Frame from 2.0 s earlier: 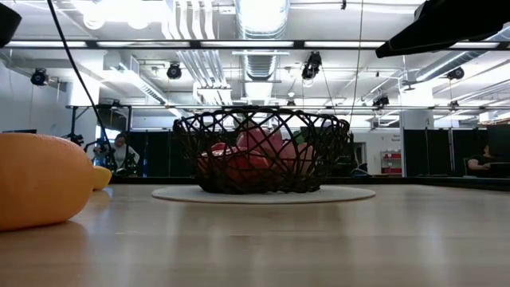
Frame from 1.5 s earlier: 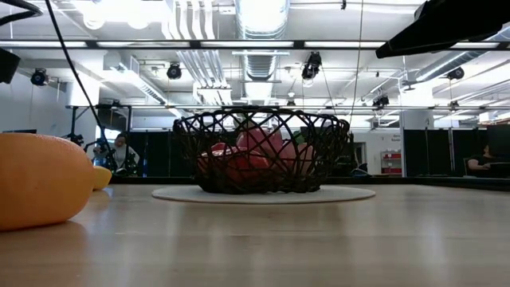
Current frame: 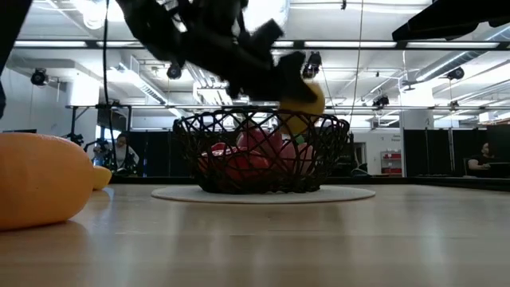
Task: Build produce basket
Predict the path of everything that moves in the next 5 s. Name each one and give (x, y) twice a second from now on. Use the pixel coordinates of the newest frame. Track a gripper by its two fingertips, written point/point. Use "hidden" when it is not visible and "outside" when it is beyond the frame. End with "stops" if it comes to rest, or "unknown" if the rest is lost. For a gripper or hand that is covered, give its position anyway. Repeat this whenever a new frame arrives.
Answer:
yellow mango: (302, 108) (305, 139) (307, 151) stops
yellow lemon: (93, 178) (93, 178) (93, 178) (93, 178) (93, 178) (93, 178) (98, 176) (129, 166) (188, 150) (247, 133) (282, 124)
robot's left gripper: (291, 99)/(310, 99) (295, 121)/(316, 120) (287, 56)/(308, 42) (158, 76)/(180, 70) (69, 130)/(100, 143) (84, 160)/(111, 169) (79, 169)/(99, 178) (120, 142)/(132, 145) (199, 72)/(208, 62) (269, 110)/(281, 103) (273, 129)/(286, 124)
robot's right gripper: (413, 27)/(399, 35) (413, 28)/(400, 37) (414, 32)/(401, 40) (417, 52)/(405, 59) stops

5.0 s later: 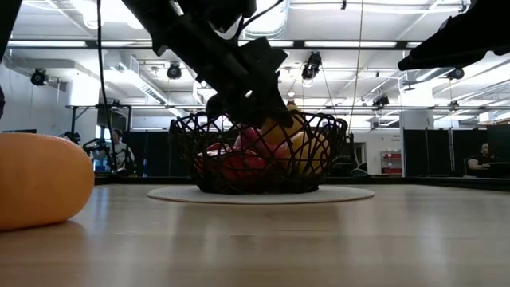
yellow lemon: (282, 124) (276, 149) stops
orange fruit: (29, 182) (29, 182) (29, 182) (29, 182) (86, 181) (270, 180) (321, 180) (318, 140) (312, 65) (307, 36) (304, 43)
robot's left gripper: (273, 129)/(286, 124) (262, 122)/(279, 113) (192, 57)/(180, 33) outside (58, 208)/(23, 217) (228, 183)/(231, 190) (265, 186)/(281, 190) (255, 141)/(269, 135) (228, 72)/(238, 75) outside/(287, 25) (292, 36)/(291, 63)
robot's right gripper: (415, 55)/(405, 63) (416, 56)/(405, 63) (416, 60)/(406, 67) (416, 60)/(406, 67) (417, 62)/(407, 70) (417, 130)/(402, 127) (375, 173)/(341, 163) (344, 156)/(323, 149) (341, 32)/(322, 53) (333, 38)/(311, 68) (328, 35)/(306, 66)

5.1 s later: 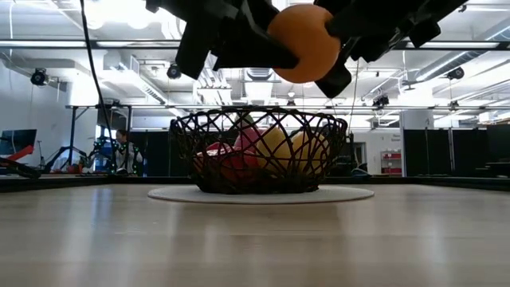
orange fruit: (304, 44) (280, 50) (226, 96) (220, 125) stops
green lime: hidden hidden hidden hidden hidden hidden hidden hidden hidden (442, 60) (328, 79)
robot's left gripper: (292, 39)/(291, 63) (265, 35)/(268, 42) (211, 106)/(221, 98) (211, 117)/(220, 103) (207, 85)/(220, 80) (195, 54)/(210, 59) (174, 80)/(195, 80) (174, 79)/(194, 80) (175, 77)/(195, 77) (178, 72)/(198, 72) (176, 79)/(196, 79)
robot's right gripper: (328, 36)/(306, 66) (322, 49)/(309, 75) (331, 34)/(330, 50) (331, 48)/(329, 62) (349, 42)/(341, 61) (472, 64)/(433, 85) outside outside outside (505, 65)/(449, 72) (314, 66)/(310, 63)

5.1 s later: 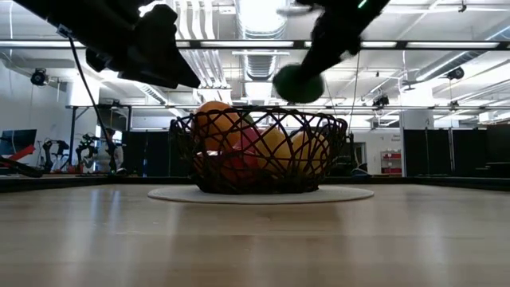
green lime: (299, 84) (285, 129) (283, 142) stops
round red fruit: hidden hidden hidden hidden hidden hidden hidden hidden (306, 65) (281, 91) (238, 134)
robot's left gripper: (176, 82)/(196, 81) (177, 82)/(197, 80) (177, 82)/(197, 80) (176, 88)/(195, 86) (172, 99)/(191, 97) (173, 97)/(192, 95) (174, 96)/(193, 93) (174, 95)/(194, 92) (183, 85)/(202, 82) stops
robot's right gripper: (300, 77)/(301, 72) (278, 128)/(284, 123) (268, 113)/(277, 109) (304, 65)/(304, 70) (457, 49)/(430, 67) outside outside outside (397, 56)/(373, 75) (242, 73)/(245, 88) (212, 107)/(217, 121)

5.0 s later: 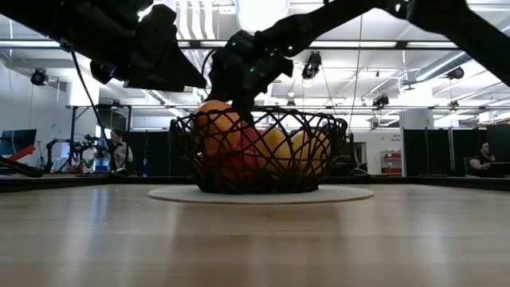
robot's left gripper: (182, 86)/(202, 82) (183, 85)/(202, 81) (185, 81)/(205, 77) (168, 25)/(190, 16) (172, 36)/(190, 25) (177, 41)/(197, 32) (201, 68)/(220, 63) (181, 83)/(191, 70) (154, 95)/(159, 82) (140, 99)/(145, 89) (138, 97)/(137, 85)
robot's right gripper: (212, 107)/(217, 121) (214, 114)/(219, 129) (216, 92)/(221, 114) (265, 16)/(263, 37) (367, 25)/(360, 49) (398, 39)/(381, 67) (406, 54)/(394, 62) (420, 62)/(417, 63) (422, 69)/(420, 71) stops

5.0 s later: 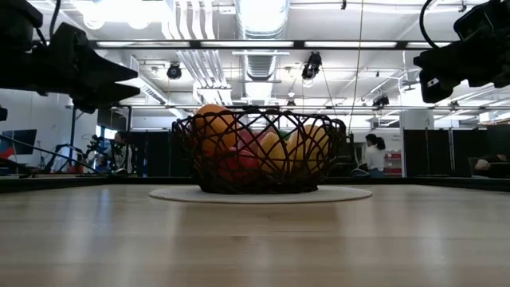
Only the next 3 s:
robot's left gripper: (138, 97)/(137, 85) (139, 95)/(136, 83) (139, 105)/(138, 95) (141, 112)/(140, 105) (141, 117)/(140, 110) (141, 122)/(140, 116) (141, 123)/(140, 117)
robot's right gripper: (421, 71)/(419, 72) (405, 78)/(404, 79) stops

